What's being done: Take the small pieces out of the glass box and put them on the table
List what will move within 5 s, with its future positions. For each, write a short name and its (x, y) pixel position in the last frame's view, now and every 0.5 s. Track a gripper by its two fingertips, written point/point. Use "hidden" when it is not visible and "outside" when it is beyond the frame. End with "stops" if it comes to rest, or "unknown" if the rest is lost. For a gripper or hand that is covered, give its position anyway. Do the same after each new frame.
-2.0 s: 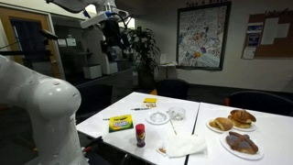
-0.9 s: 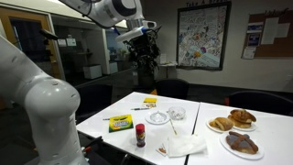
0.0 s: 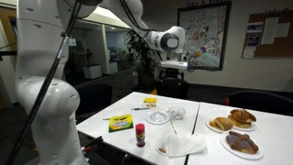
small white wrapped candy: (178, 115) (178, 115) (178, 115) (178, 115) (178, 115) (178, 116) (180, 116) (181, 115) (182, 107) (174, 97) (169, 101)
gripper: (177, 88)/(164, 86) (179, 89)/(166, 87) (182, 98)/(171, 96) (183, 107)/(175, 106) (183, 112)/(177, 110) (179, 113)/(171, 111) (179, 114)/(177, 114) (181, 113)/(181, 113) (182, 105)/(182, 105) (173, 92)/(173, 92) (168, 96)/(168, 96)

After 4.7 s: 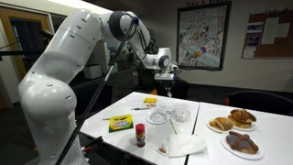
small white wrapped candy: (169, 94) (168, 106) (168, 112) stops
gripper: (169, 91)/(169, 91) (170, 102)/(169, 102) (175, 99)/(168, 98) (184, 95)/(173, 94) (183, 106)/(175, 105) (183, 114)/(175, 112) (185, 112)/(180, 110) (187, 115)/(180, 113) (190, 117)/(180, 114) (190, 117)/(183, 115) (188, 115)/(187, 115)

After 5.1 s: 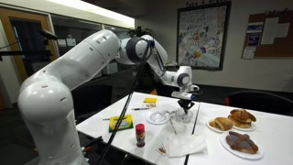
small white wrapped candy: (185, 115) (179, 103) (175, 100) (172, 108) stops
gripper: (186, 113)/(186, 113) (181, 101)/(181, 101) (176, 99)/(176, 99) (173, 104)/(172, 104) (176, 103)/(170, 101) (182, 97)/(172, 95) (187, 104)/(176, 100) (187, 112)/(176, 107) (189, 114)/(178, 109) (191, 111)/(180, 106) (202, 117)/(190, 112)

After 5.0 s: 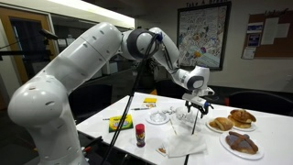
gripper: (202, 117)/(190, 112) (194, 110)/(183, 106) (185, 108)/(175, 104) (181, 111)/(171, 107) (184, 109)/(174, 105) (186, 107)/(176, 104) (189, 110)/(178, 106) (189, 112)/(178, 108) (190, 114)/(179, 110) (190, 114)/(180, 110) (189, 114)/(182, 112)

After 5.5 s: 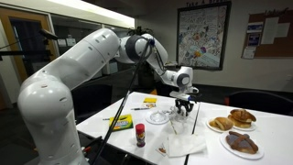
gripper: (187, 116)/(180, 113) (186, 114)/(180, 113) (186, 112)/(180, 111) (186, 112)/(180, 111) (185, 114)/(183, 113) (185, 111)/(182, 111) (185, 109)/(182, 108) (184, 110)/(180, 109) (181, 111)/(175, 110) (186, 114)/(176, 112) (187, 116)/(181, 114)

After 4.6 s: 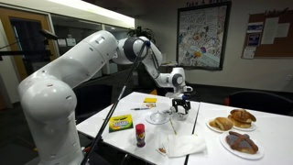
clear glass box: (180, 114) (182, 115) stops
small brown and white candy: (181, 115) (183, 115) (187, 110) (185, 102) (174, 103) (169, 111) stops
gripper: (187, 114)/(177, 112) (186, 116)/(181, 115) (185, 113)/(185, 113) (186, 103)/(185, 103) (171, 104)/(171, 104) (174, 108)/(169, 108) (186, 100)/(176, 99) (187, 105)/(177, 102) (188, 111)/(181, 108) (188, 114)/(182, 111) (187, 117)/(178, 112)

